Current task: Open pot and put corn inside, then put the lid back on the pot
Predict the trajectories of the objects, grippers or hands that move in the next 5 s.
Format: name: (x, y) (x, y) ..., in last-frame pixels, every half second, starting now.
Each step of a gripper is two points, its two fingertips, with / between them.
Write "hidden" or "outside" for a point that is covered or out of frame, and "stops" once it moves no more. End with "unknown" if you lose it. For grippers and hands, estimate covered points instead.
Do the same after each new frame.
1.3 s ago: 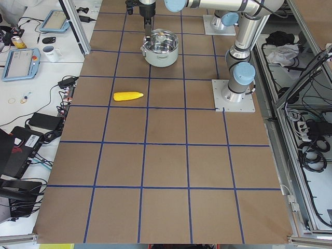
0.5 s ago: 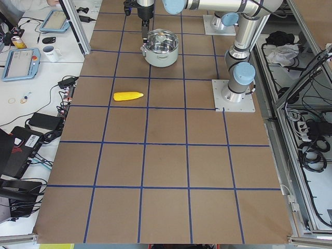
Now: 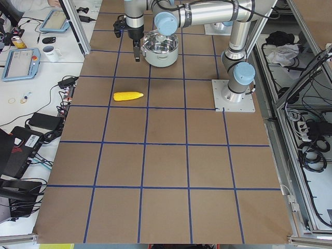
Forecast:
yellow corn cob: (128, 96) (128, 96) (128, 96) (128, 96) (128, 95) (126, 88) (125, 81) (125, 76) (125, 72) (128, 61) (130, 50)
robot's left gripper: (138, 62)/(138, 51) (131, 81)/(129, 70) (130, 93)/(126, 83) (131, 100)/(127, 90) (130, 101)/(127, 92) (128, 98)/(126, 93) (125, 87)/(124, 84) (126, 80)/(125, 77) (126, 78)/(125, 74) (126, 74)/(125, 70) (131, 55)/(130, 51)
robot's right gripper: outside outside outside (153, 4)/outside (151, 23)/(153, 16) (155, 35)/(157, 27) (158, 39)/(160, 31) (158, 40)/(159, 33) (158, 39)/(159, 35) (155, 30)/(156, 26) (149, 8)/(150, 4)

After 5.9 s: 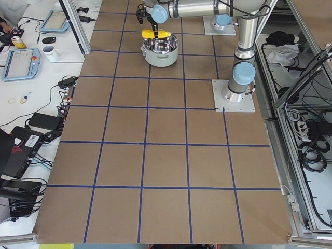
yellow corn cob: (156, 34) (159, 41) (161, 47) stops
glass pot lid: hidden hidden hidden hidden hidden hidden hidden hidden (154, 34) (158, 39) (159, 40)
robot's left gripper: (157, 39)/(156, 35) (162, 43)/(162, 40) (163, 44)/(161, 38) (160, 44)/(158, 34) (146, 41)/(145, 30) (137, 40)/(138, 30) (138, 40)/(140, 30) (141, 43)/(142, 33) stops
robot's right gripper: outside outside outside outside outside outside outside (150, 18)/(151, 14) (152, 34)/(153, 30) (155, 37)/(156, 33) (157, 37)/(158, 34)

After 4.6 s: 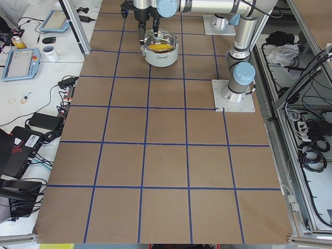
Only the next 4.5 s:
robot's right gripper: (155, 37)/(156, 33) (157, 37)/(158, 34) (158, 38)/(159, 34) (158, 38)/(159, 34) (158, 38)/(159, 32) (155, 27)/(156, 19) (154, 2)/outside outside stops

